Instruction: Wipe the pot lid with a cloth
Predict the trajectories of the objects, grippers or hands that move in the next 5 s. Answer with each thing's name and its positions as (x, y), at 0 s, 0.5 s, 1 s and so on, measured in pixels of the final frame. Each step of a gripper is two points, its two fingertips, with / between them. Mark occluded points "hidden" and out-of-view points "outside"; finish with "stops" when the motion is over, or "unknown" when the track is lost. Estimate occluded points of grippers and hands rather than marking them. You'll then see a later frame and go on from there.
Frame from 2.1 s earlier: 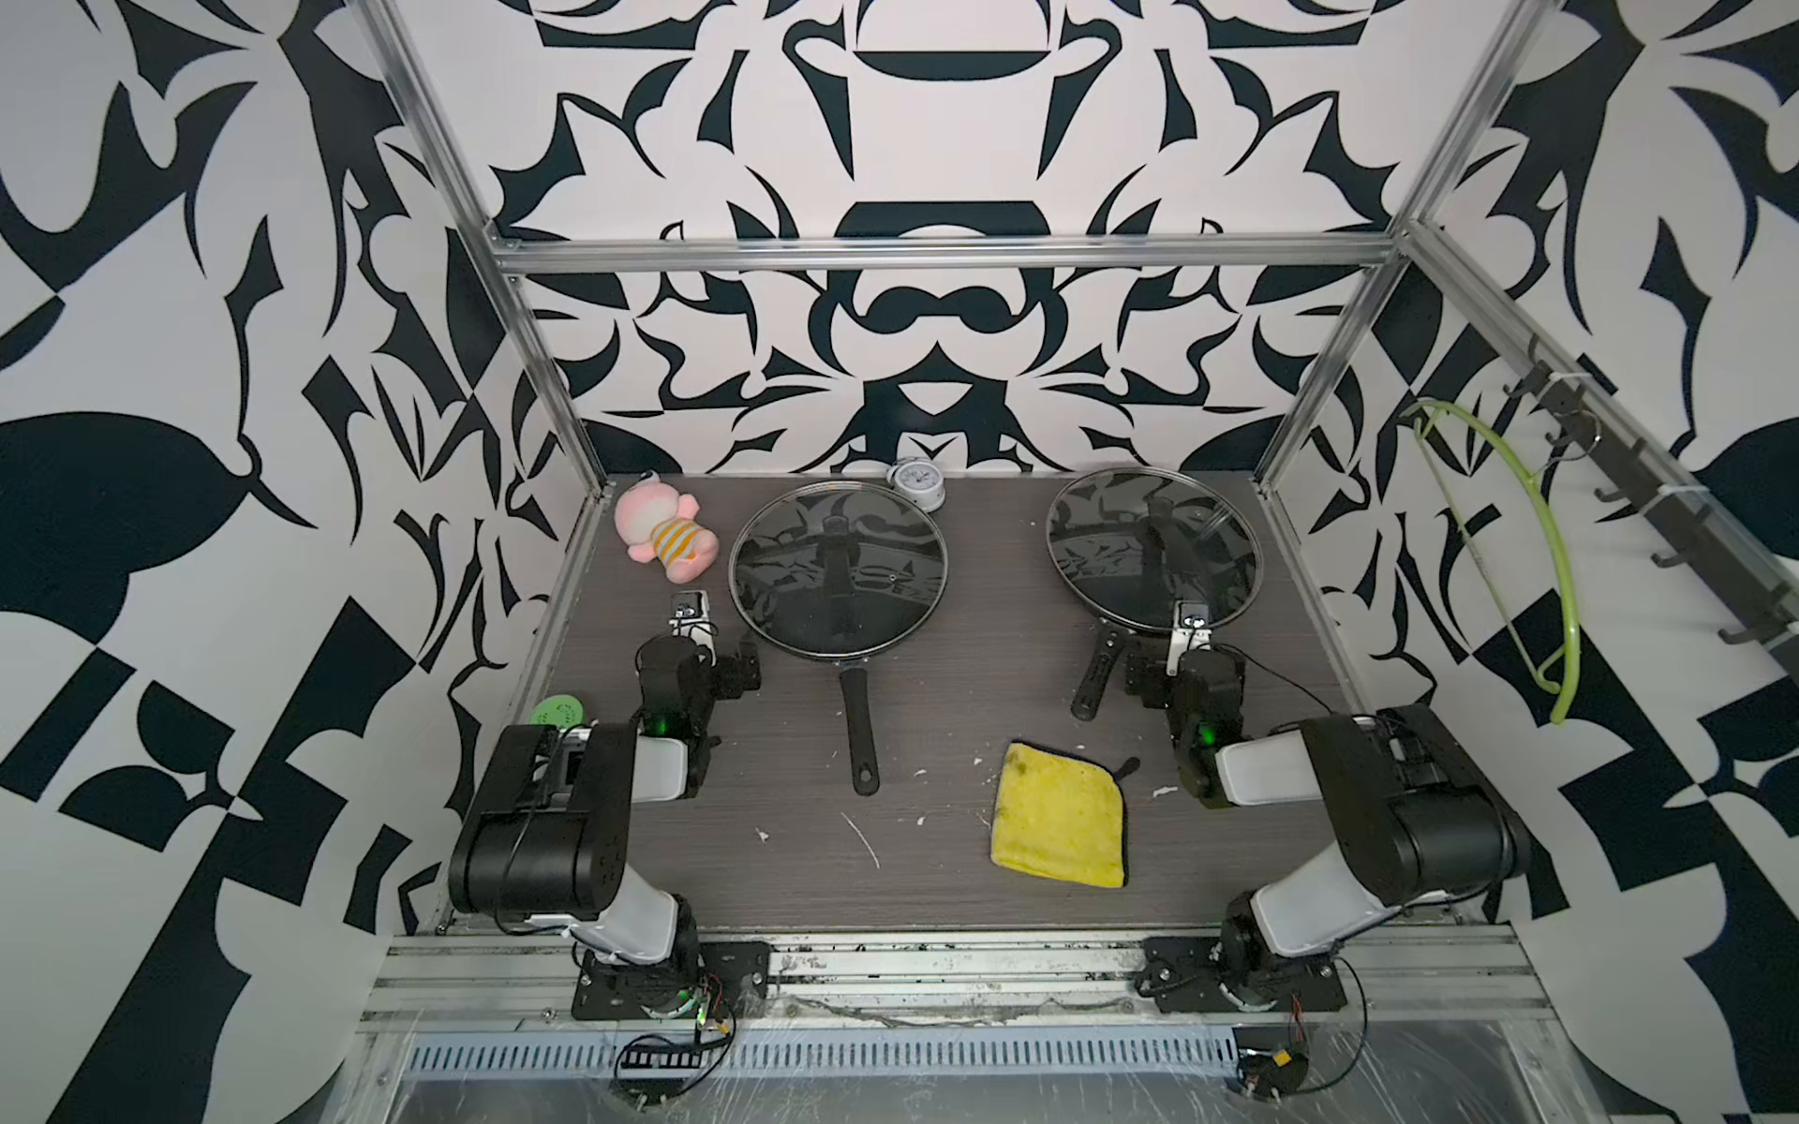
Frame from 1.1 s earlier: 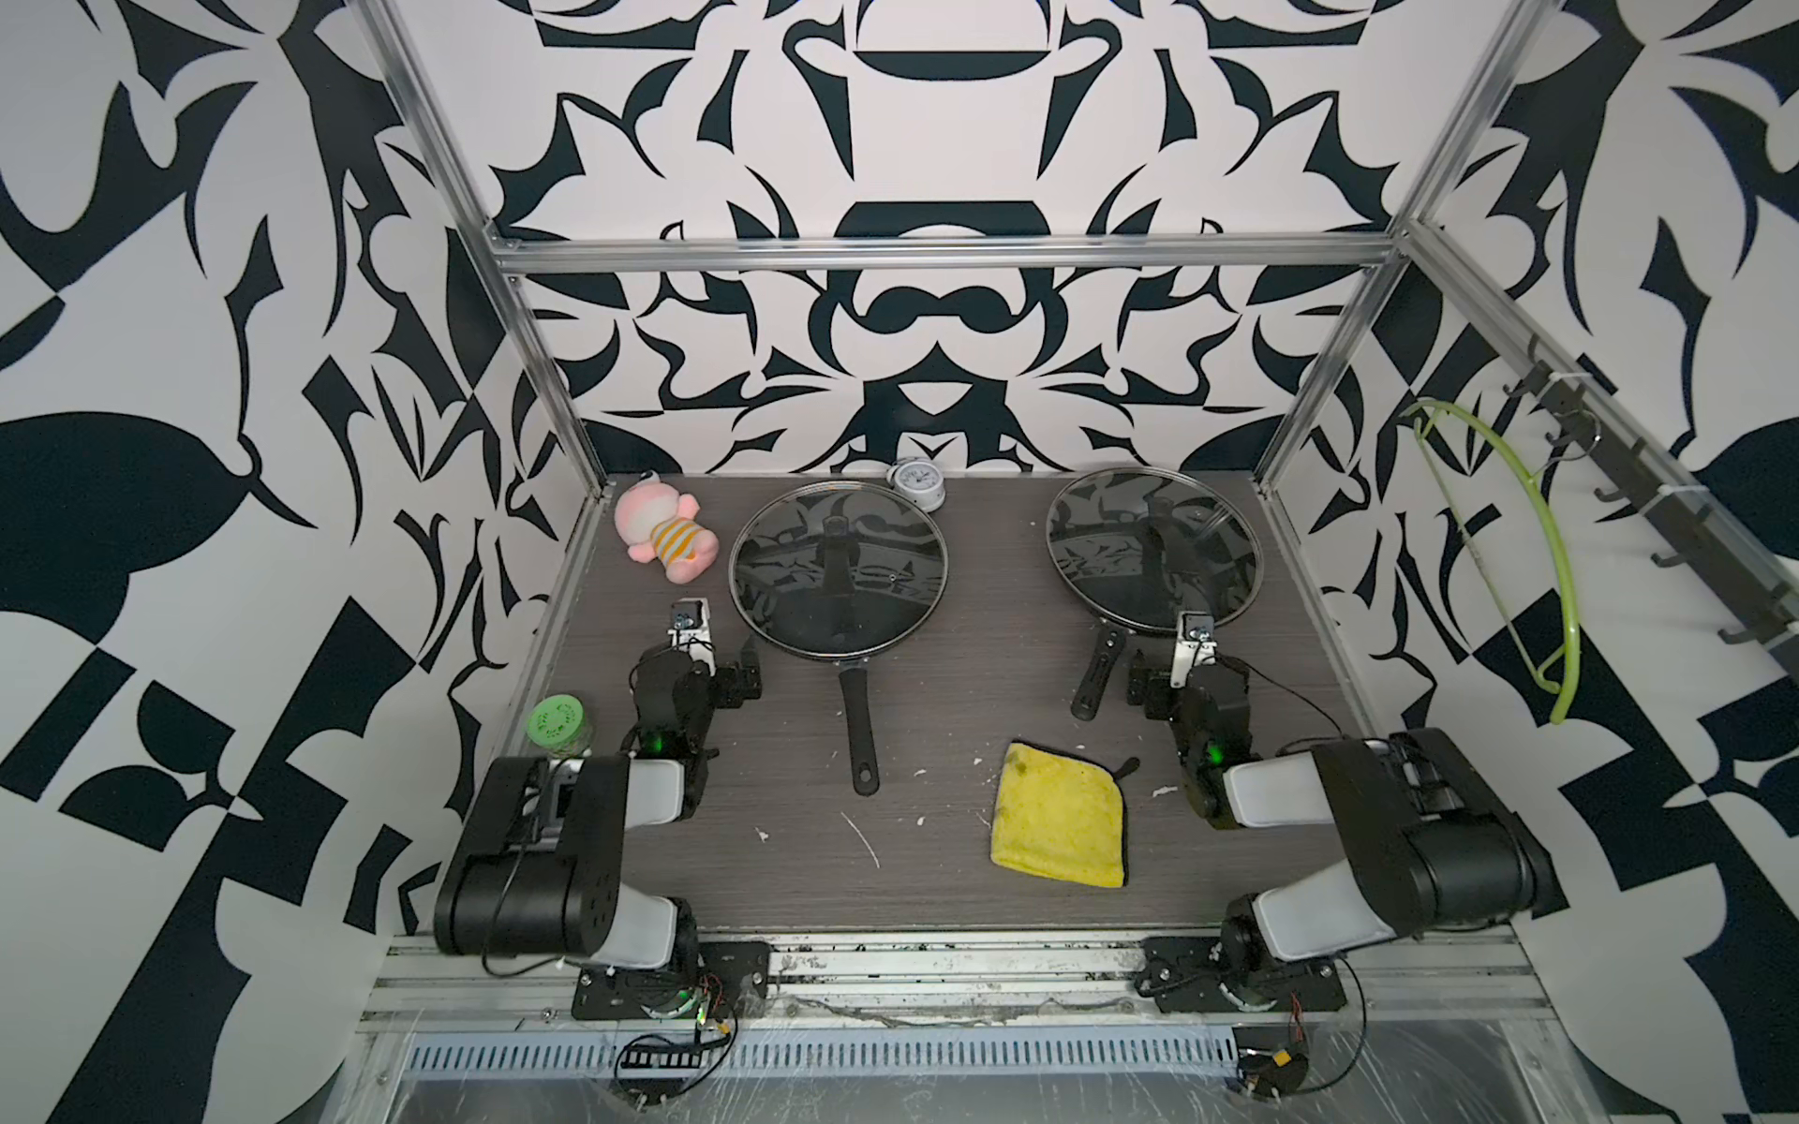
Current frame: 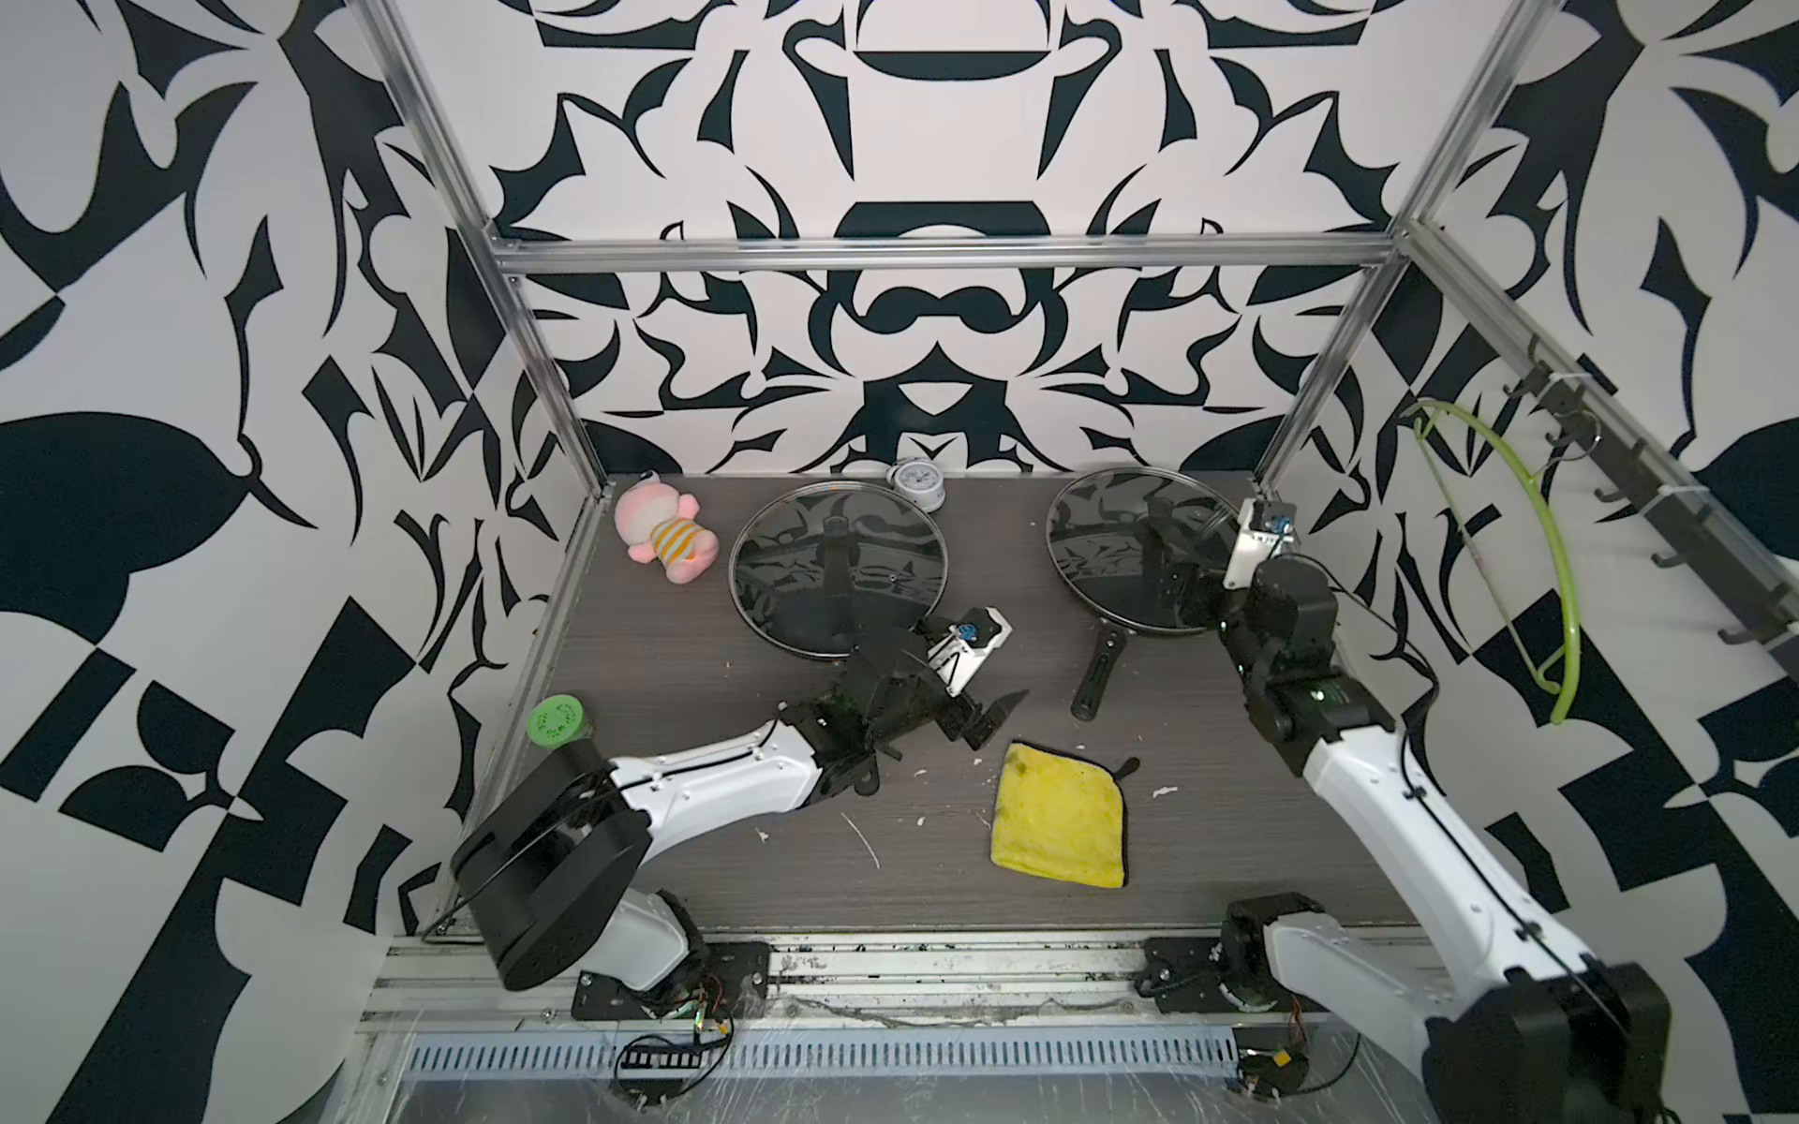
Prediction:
yellow cloth: (1060, 815) (1060, 815) (1060, 815) (1060, 815) (1060, 815) (1060, 815) (1060, 815) (1060, 815) (1061, 816) (1053, 805) (1029, 774)
left gripper: (987, 677)/(1026, 691) (1034, 719)/(1065, 745) (1040, 725)/(1071, 747) (1040, 725)/(1071, 747) (1042, 725)/(1073, 747) (1053, 739)/(1080, 766) (1069, 762)/(1090, 797) (1072, 788)/(1086, 830) (1057, 806)/(1062, 847) (1047, 801)/(1052, 825) (1022, 768)/(1027, 787)
right gripper: (1169, 568)/(1223, 568) (1136, 509)/(1178, 523) (1141, 517)/(1178, 531) (1144, 520)/(1175, 531) (1148, 522)/(1169, 531) (1151, 521)/(1166, 530) (1154, 519)/(1166, 529) (1159, 518)/(1170, 530) (1161, 518)/(1172, 529) (1159, 525)/(1169, 537) (1153, 531)/(1162, 544)

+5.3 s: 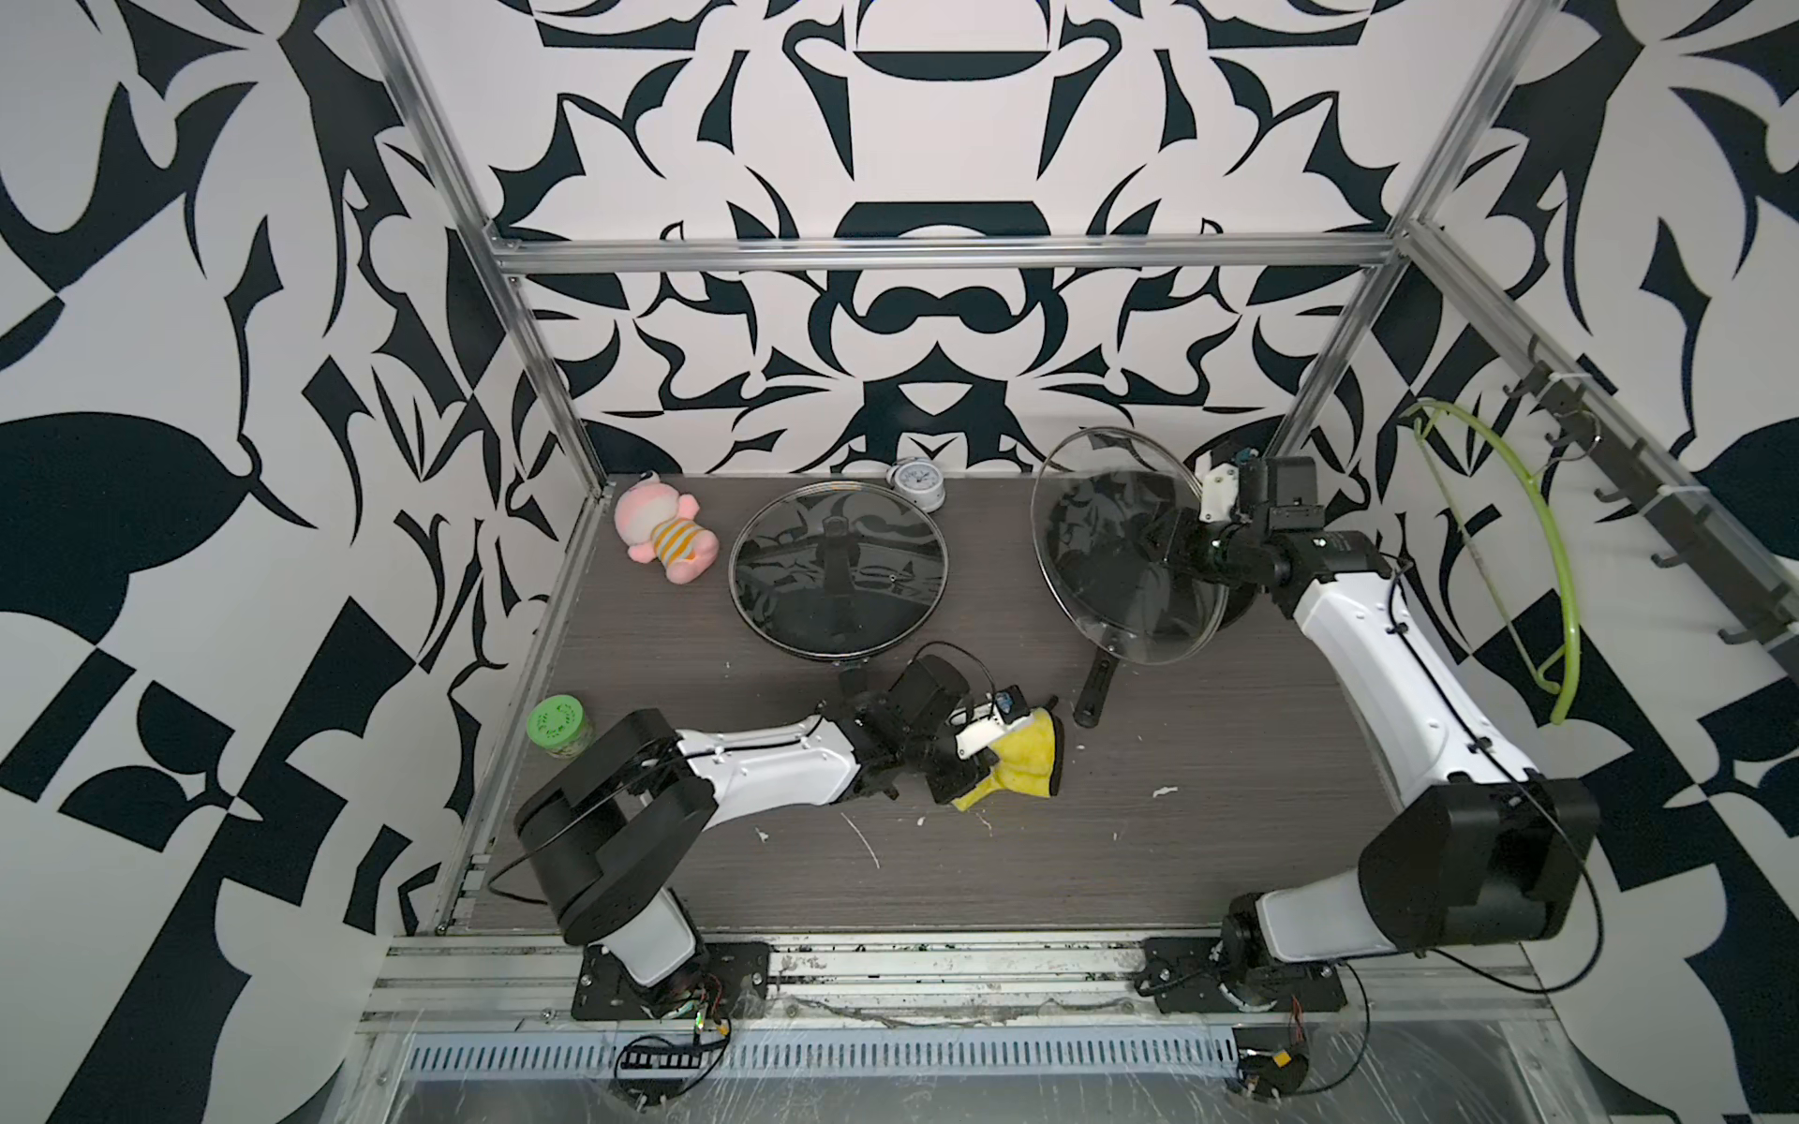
glass pot lid: (1130, 545) (1095, 520) (1060, 495) (1032, 506) (1026, 503) (1016, 498) (1011, 486) (1011, 478) (1019, 466) (1024, 452) (1018, 448)
yellow cloth: (1015, 756) (1005, 674) (995, 593) (1009, 565) (1006, 472) (996, 452) (992, 493) (995, 535) (1011, 540) (1032, 488) (1032, 419)
left gripper: (1006, 747)/(1012, 764) (996, 672)/(1002, 686) (987, 596)/(992, 607) (1006, 570)/(1012, 582) (1003, 475)/(1009, 489) (996, 455)/(1002, 469) (992, 497)/(997, 511) (995, 542)/(1000, 556) (1007, 550)/(1013, 564) (1027, 492)/(1032, 506) (1028, 427)/(1033, 441)
right gripper: (1150, 534)/(1158, 548) (1124, 516)/(1129, 531) (1099, 497)/(1099, 514) (1068, 506)/(1068, 523) (1060, 503)/(1060, 520) (1052, 498)/(1052, 515) (1048, 486)/(1048, 503) (1047, 475)/(1047, 492) (1055, 465)/(1054, 482) stops

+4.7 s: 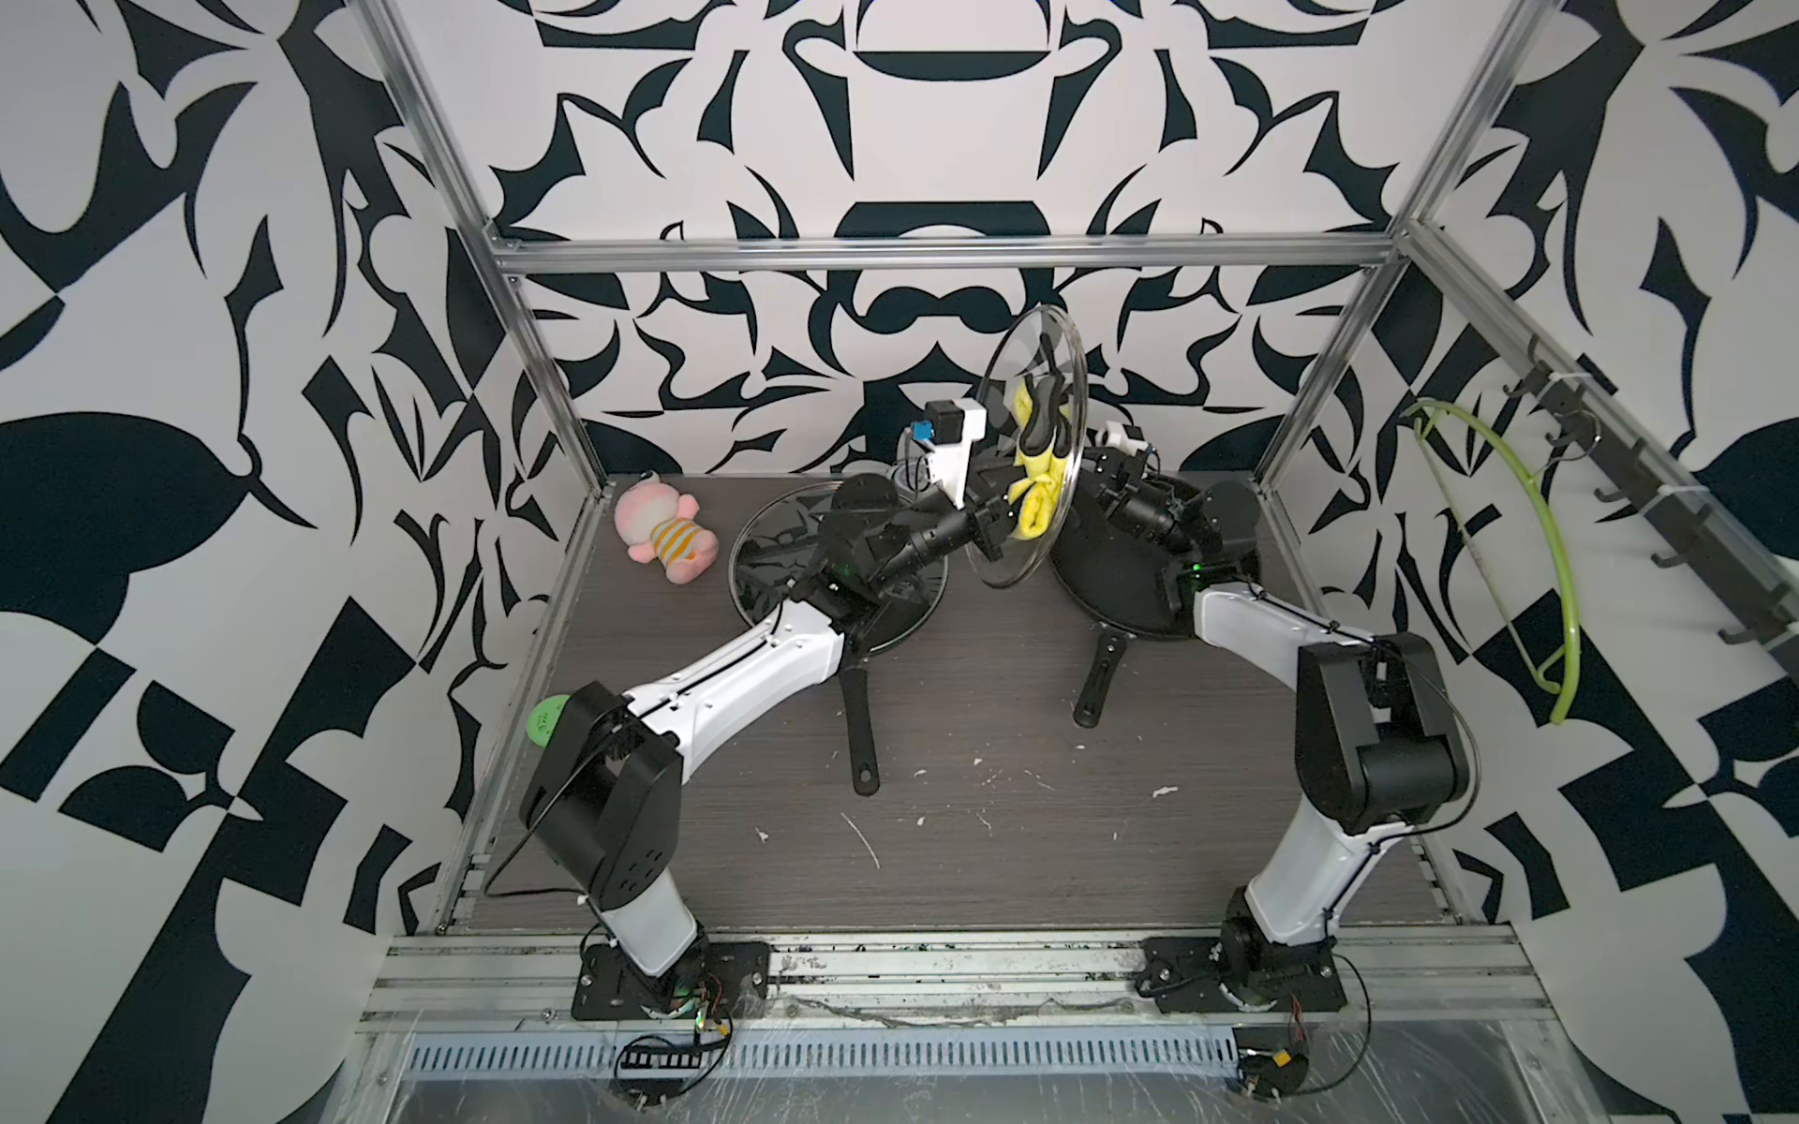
glass pot lid: (1026, 447) (1012, 450) (995, 464) (987, 471) (994, 460) (998, 450) (992, 449) (986, 455) (979, 460) (982, 468) (998, 481)
yellow cloth: (1040, 466) (1026, 388) (1001, 410) (980, 472) (986, 486) (1004, 433) (1008, 401) (991, 448) (974, 495) (945, 520) (897, 514)
left gripper: (1034, 469)/(1040, 483) (1023, 399)/(1029, 413) (998, 421)/(1003, 436) (977, 480)/(983, 494) (981, 490)/(987, 504) (998, 440)/(1004, 454) (1002, 411)/(1008, 425) (984, 456)/(990, 470) (966, 501)/(972, 515) (936, 527)/(942, 540) (885, 523)/(894, 534)
right gripper: (1062, 458)/(1057, 475) (1051, 464)/(1046, 481) (1032, 472)/(1026, 489) (1025, 475)/(1021, 492) (1033, 466)/(1031, 483) (1039, 462)/(1034, 479) (1035, 465)/(1029, 482) (1028, 468)/(1024, 484) (1021, 470)/(1018, 487) (1022, 475)/(1020, 492) (1034, 483)/(1034, 500)

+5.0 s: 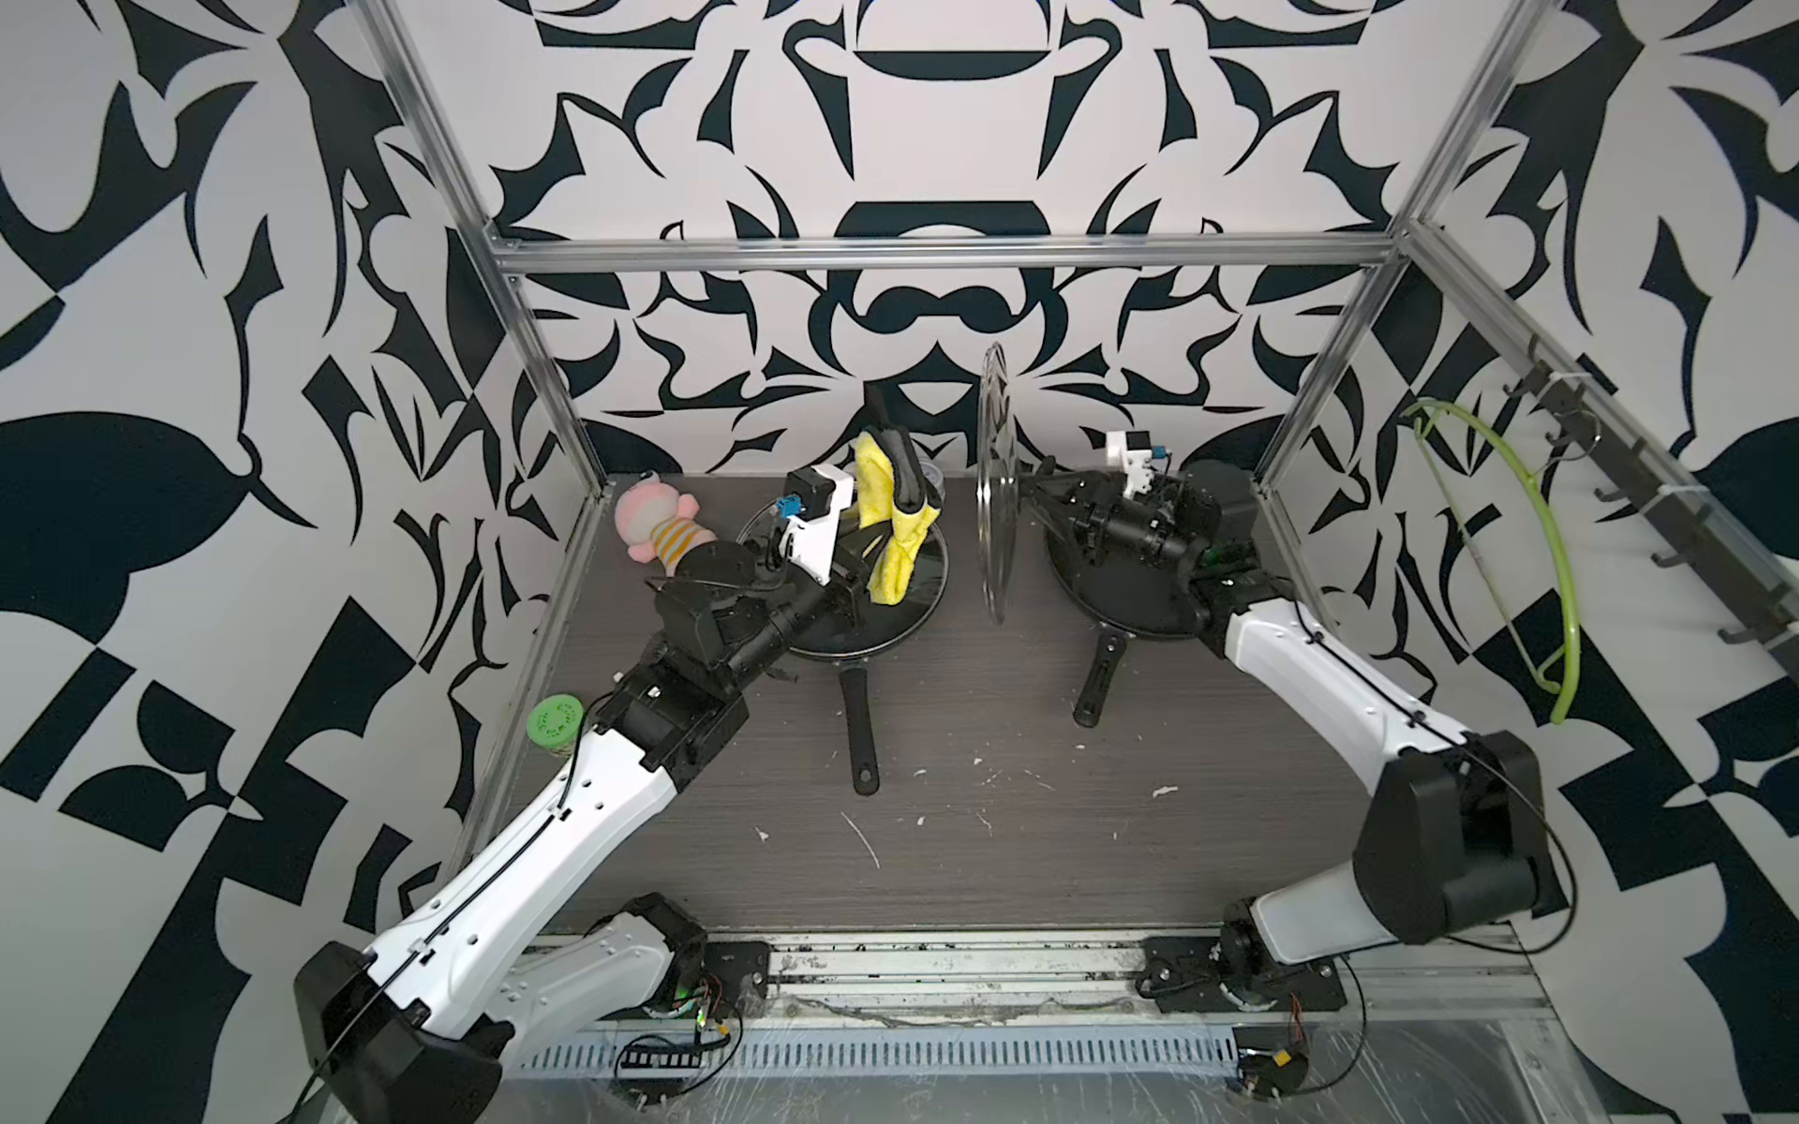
glass pot lid: (998, 481) (1039, 532) (1060, 541) (1058, 538) (1040, 564) (998, 601) (984, 604) (1012, 570) (1038, 531) stops
yellow cloth: (897, 514) (986, 532) (1049, 568) (1030, 554) (1001, 496) (1046, 489) (1053, 503) (1027, 504) (1006, 511) (1021, 530) (1007, 509)
left gripper: (885, 523)/(894, 534) (975, 540)/(984, 551) (1038, 567)/(1049, 575) (1020, 553)/(1031, 561) (992, 503)/(1003, 512) (1032, 489)/(1043, 500) (1041, 503)/(1050, 514) (1016, 510)/(1026, 520) (998, 523)/(1009, 531) (1024, 539)/(1035, 548) (1006, 519)/(1018, 527)
right gripper: (1034, 483)/(1034, 500) (1064, 525)/(1068, 541) (1076, 547)/(1084, 561) (1072, 545)/(1080, 559) (1055, 564)/(1063, 578) (1015, 601)/(1020, 618) (1001, 604)/(1006, 621) (1025, 576)/(1033, 590) (1050, 542)/(1062, 553) stops

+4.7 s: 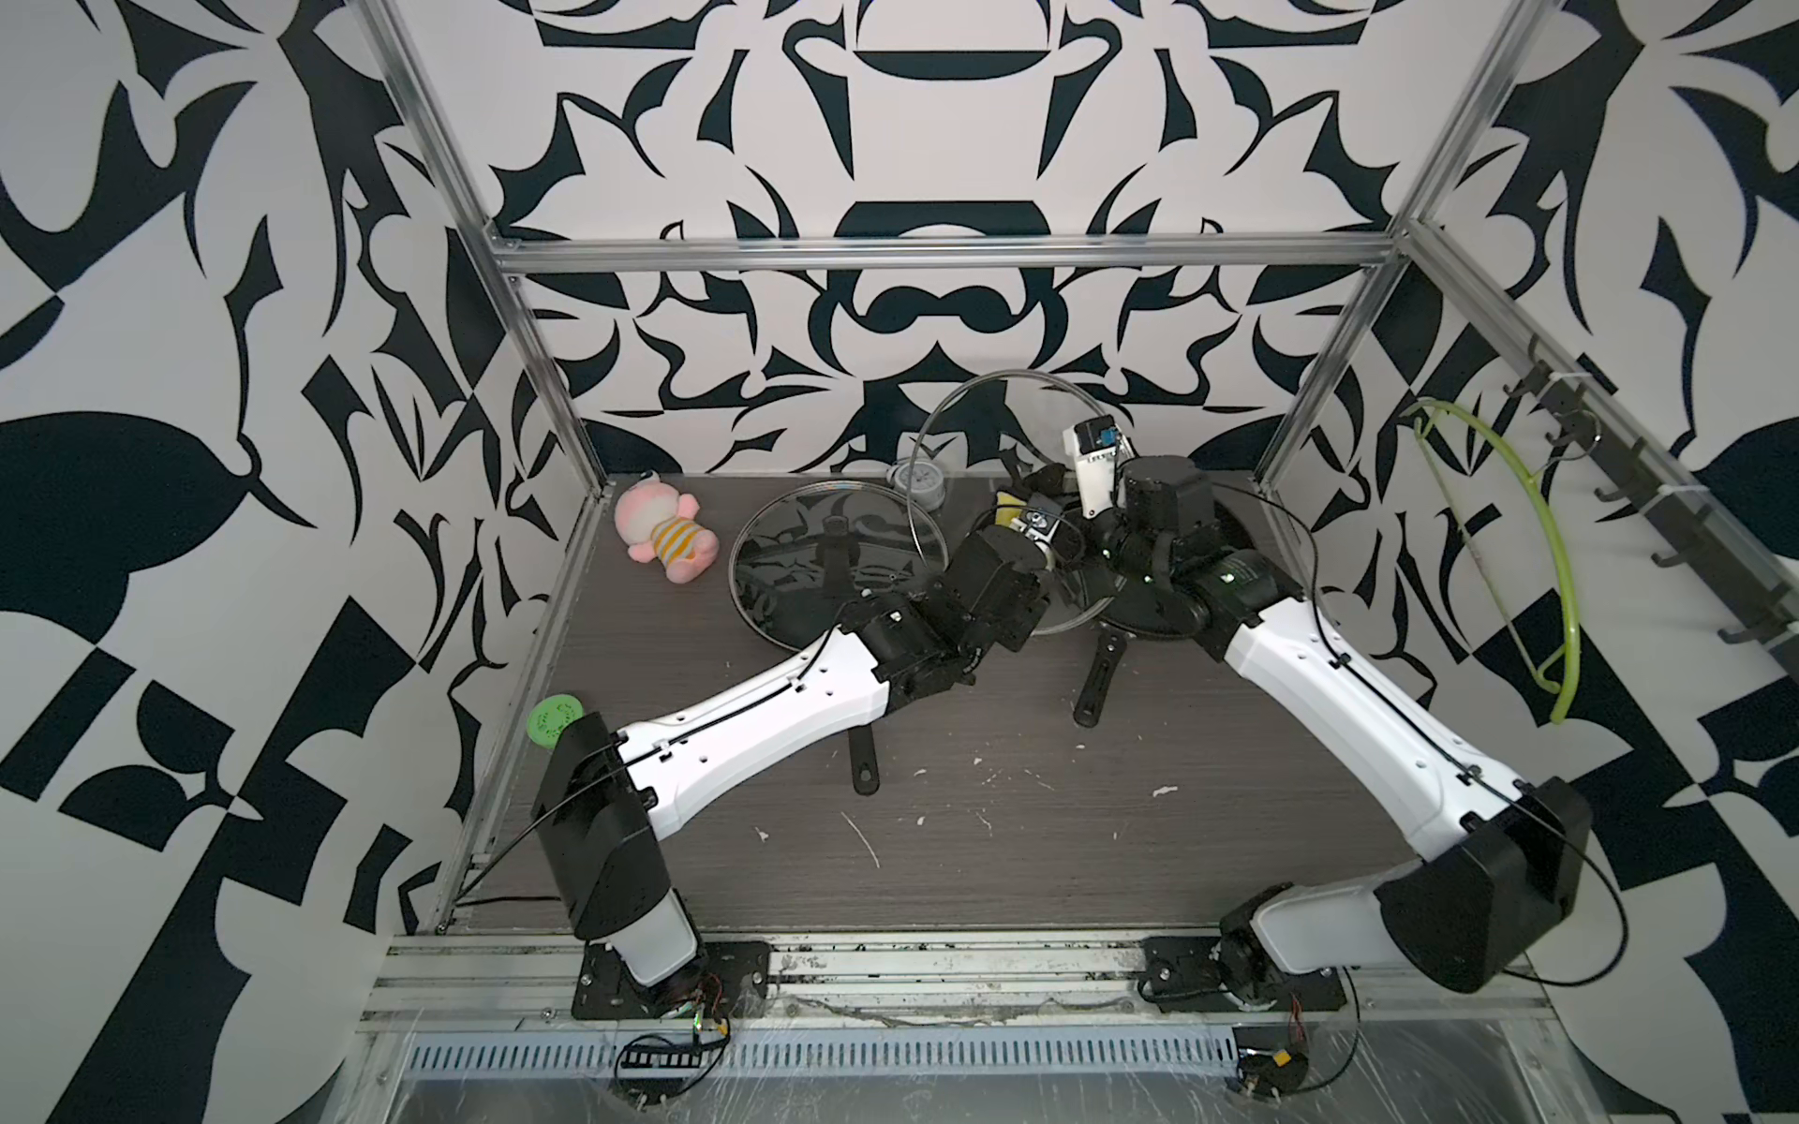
glass pot lid: (1023, 506) (1029, 537) (999, 594) (968, 629) (973, 604) (1021, 557) (1037, 527) (1048, 503) (1048, 542) (1009, 606) (988, 623)
yellow cloth: (1023, 528) (994, 492) (1018, 488) (1046, 495) (1023, 487) (988, 509) (1017, 558) (1020, 573) (981, 500) (1020, 490) (1055, 526)
left gripper: (1029, 537)/(1040, 545) (987, 503)/(998, 511) (1007, 495)/(1016, 505) (1035, 497)/(1043, 509) (1010, 496)/(1021, 507) (977, 517)/(988, 526) (1006, 563)/(1017, 571) (1006, 576)/(1018, 584) (967, 509)/(978, 517) (1006, 495)/(1018, 506) (1046, 526)/(1055, 537)
right gripper: (1048, 517)/(1060, 528) (1044, 542)/(1053, 556) (1016, 592)/(1022, 608) (989, 626)/(992, 643) (990, 607)/(993, 624) (1033, 566)/(1041, 580) (1050, 541)/(1060, 553) (1060, 520)/(1071, 531) (1060, 548)/(1068, 562) (1023, 606)/(1029, 623) (1005, 623)/(1008, 640)

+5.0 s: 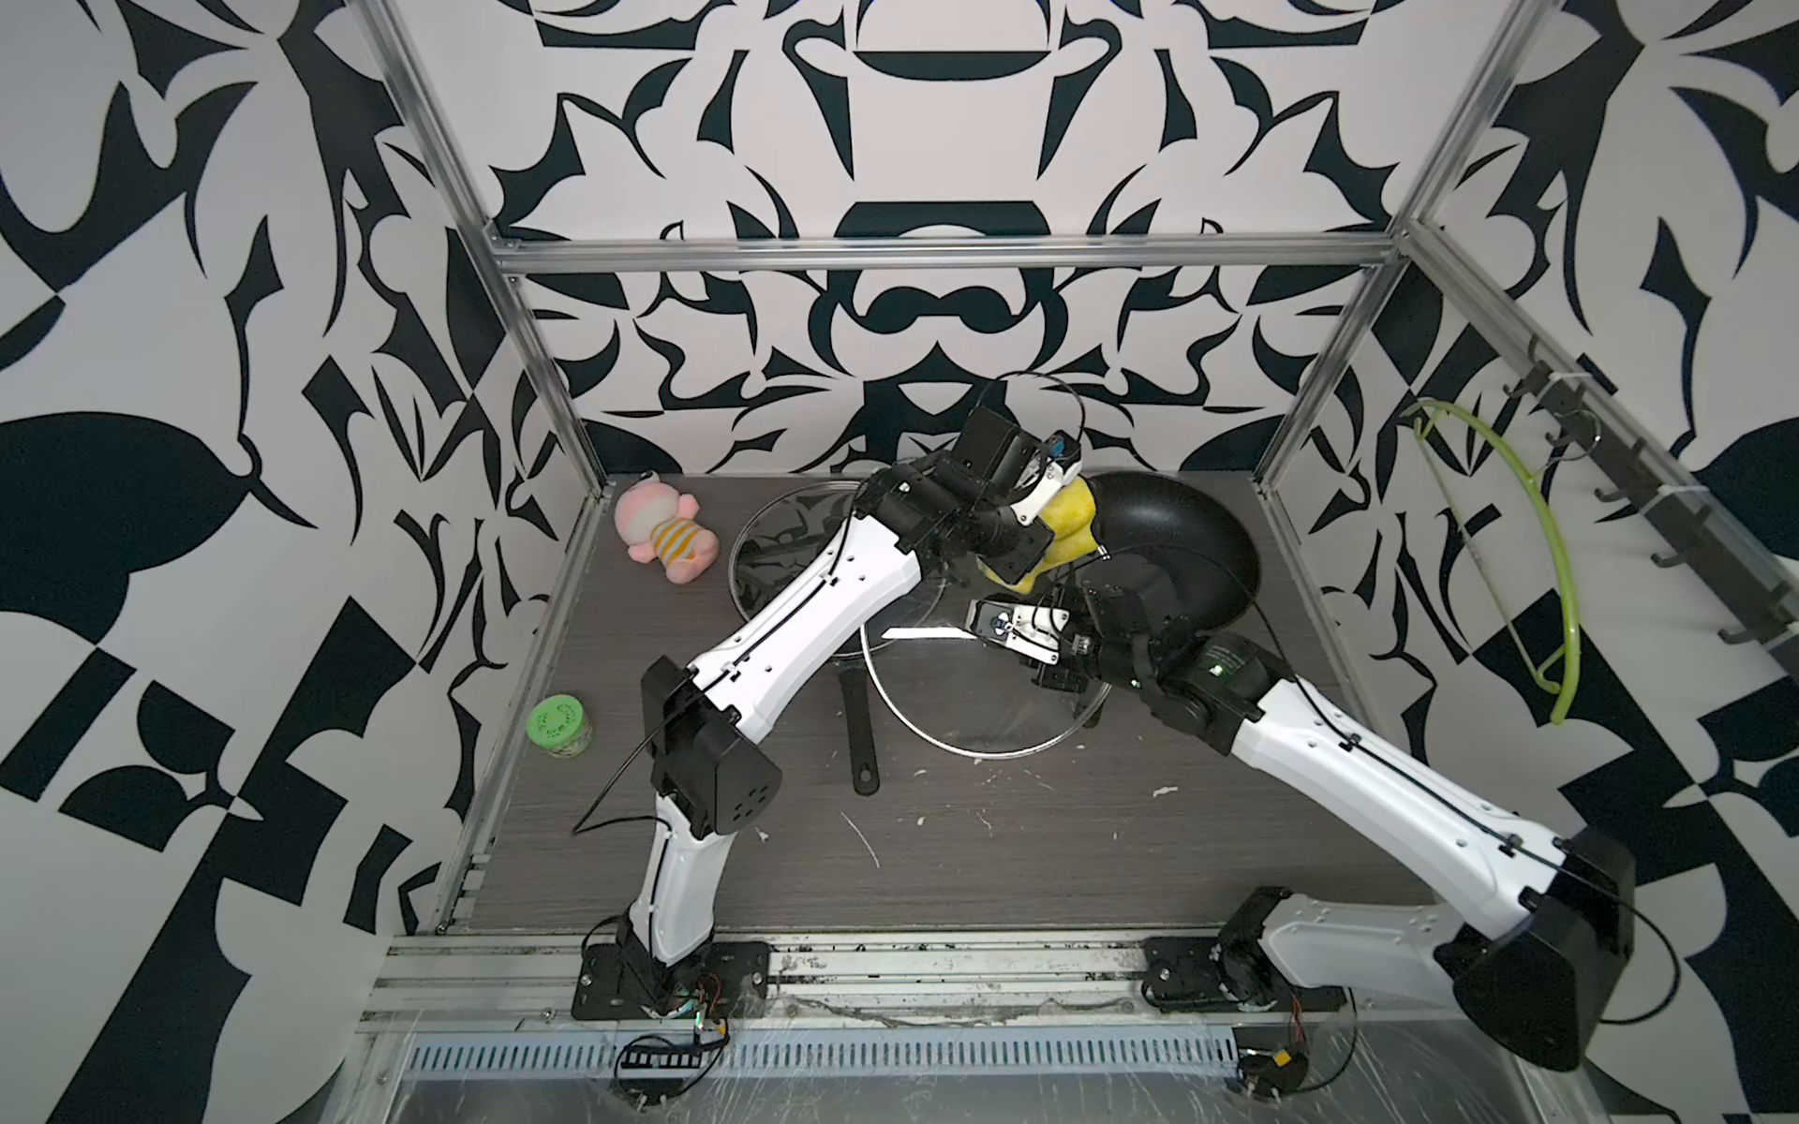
glass pot lid: (987, 624) (992, 593) (1029, 561) (1033, 535) (1042, 531) (1036, 573) (1008, 627) (996, 622) (1036, 571) (1077, 515) (1076, 525)
yellow cloth: (1057, 528) (1003, 489) (977, 525) (1017, 595) (977, 566) (987, 511) (1046, 525) (1049, 518) (1005, 528) (1047, 575) (1014, 557)
left gripper: (1048, 528)/(1057, 540) (989, 497)/(1001, 509) (966, 541)/(977, 550) (1006, 604)/(1017, 612) (965, 578)/(976, 586) (971, 525)/(983, 533) (1029, 532)/(1038, 543) (1029, 525)/(1038, 537) (994, 538)/(1005, 547) (1038, 589)/(1050, 597) (1002, 569)/(1013, 577)
right gripper: (1003, 624)/(1006, 641) (1009, 596)/(1015, 613) (1041, 567)/(1050, 581) (1047, 544)/(1058, 555) (1053, 542)/(1064, 553) (1047, 580)/(1056, 593) (1023, 626)/(1027, 642) (1013, 624)/(1016, 641) (1048, 578)/(1055, 593) (1083, 534)/(1094, 545) (1082, 540)/(1093, 553)

